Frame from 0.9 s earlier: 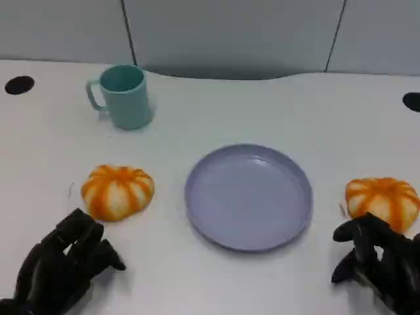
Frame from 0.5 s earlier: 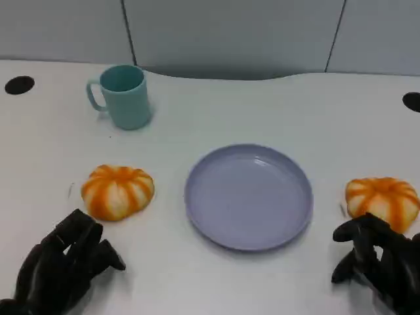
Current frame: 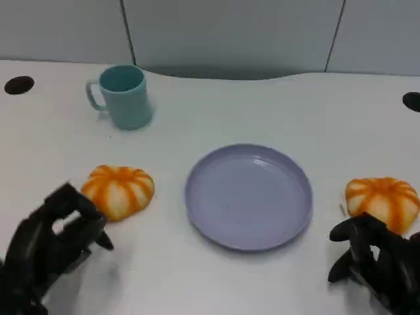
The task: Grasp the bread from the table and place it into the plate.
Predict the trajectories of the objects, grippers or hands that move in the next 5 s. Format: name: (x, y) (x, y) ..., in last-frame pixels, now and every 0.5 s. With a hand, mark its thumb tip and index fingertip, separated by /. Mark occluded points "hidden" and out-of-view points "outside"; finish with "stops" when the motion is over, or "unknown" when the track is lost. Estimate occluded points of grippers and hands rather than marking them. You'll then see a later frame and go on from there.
orange striped bread roll: (117, 192) (117, 192) (117, 192) (117, 192) (117, 191) (157, 171) (224, 140) (249, 147) (247, 179) (244, 211) (244, 211)
left robot hand: (112, 248)/(103, 219) (120, 219)/(129, 169) (127, 204)/(145, 150) (132, 206)/(146, 166) (137, 201)/(143, 172) (180, 179)/(177, 157) (246, 146)/(237, 129) (274, 138)/(270, 109) (276, 145)/(285, 93) (278, 152)/(301, 77) (217, 200)/(221, 141)
right robot hand: (329, 280)/(331, 237) (325, 279)/(326, 236) (322, 278)/(324, 236) (322, 280)/(324, 238) (324, 282)/(326, 240) (324, 282)/(327, 240) (323, 280)/(326, 238) stops

